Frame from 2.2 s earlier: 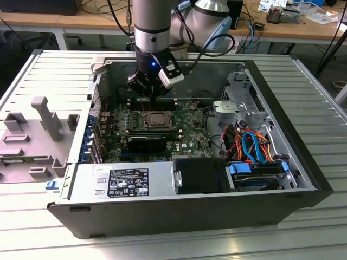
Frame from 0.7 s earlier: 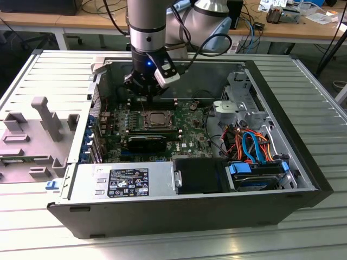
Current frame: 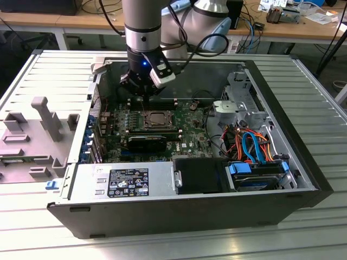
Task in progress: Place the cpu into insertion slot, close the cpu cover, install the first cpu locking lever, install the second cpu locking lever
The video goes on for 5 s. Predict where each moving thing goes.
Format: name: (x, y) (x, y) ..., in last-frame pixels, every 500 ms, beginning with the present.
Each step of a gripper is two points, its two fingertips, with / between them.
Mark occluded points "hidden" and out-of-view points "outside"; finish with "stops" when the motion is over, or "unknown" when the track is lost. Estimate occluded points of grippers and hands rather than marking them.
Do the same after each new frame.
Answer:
gripper: (147, 105)/(146, 105) (145, 105)/(144, 105) (143, 105)/(143, 105) (142, 105)/(142, 105) (141, 105)/(141, 105) (141, 105)/(140, 105) (140, 105)/(140, 105) (139, 105)/(139, 105) (138, 105)/(138, 105) (138, 104)/(137, 104) (137, 102)/(137, 102)

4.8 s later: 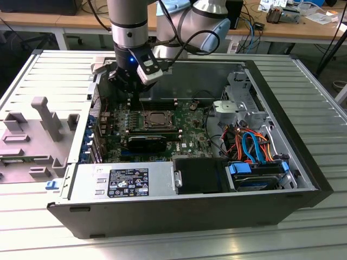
gripper: (137, 103)/(137, 103) (136, 101)/(136, 101) (136, 100)/(136, 100) (136, 98)/(136, 98) (136, 97)/(136, 97) (136, 96)/(136, 96) (136, 96)/(136, 96) (137, 96)/(136, 96) (139, 96)/(139, 96) (141, 96)/(141, 96) (143, 96)/(142, 96)

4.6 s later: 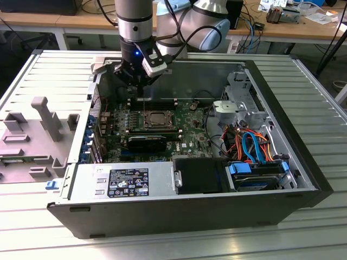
metal CPU locking lever: (144, 105) (148, 105) (153, 105) stops

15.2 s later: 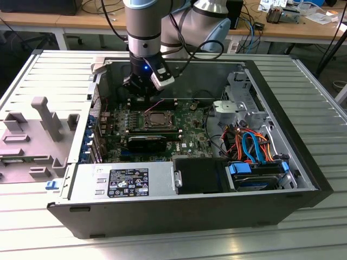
metal CPU locking lever: (154, 106) (154, 106) (155, 106) (155, 107) (156, 108) (156, 109) (157, 111) stops
gripper: (148, 105)/(148, 105) (148, 106)/(148, 106) (150, 107)/(150, 107) (151, 107)/(151, 107) (153, 108)/(153, 108) (156, 109)/(155, 109) (158, 110)/(157, 110) (159, 110)/(159, 111) (161, 111)/(161, 111) (165, 111)/(165, 111) (165, 111)/(165, 111)

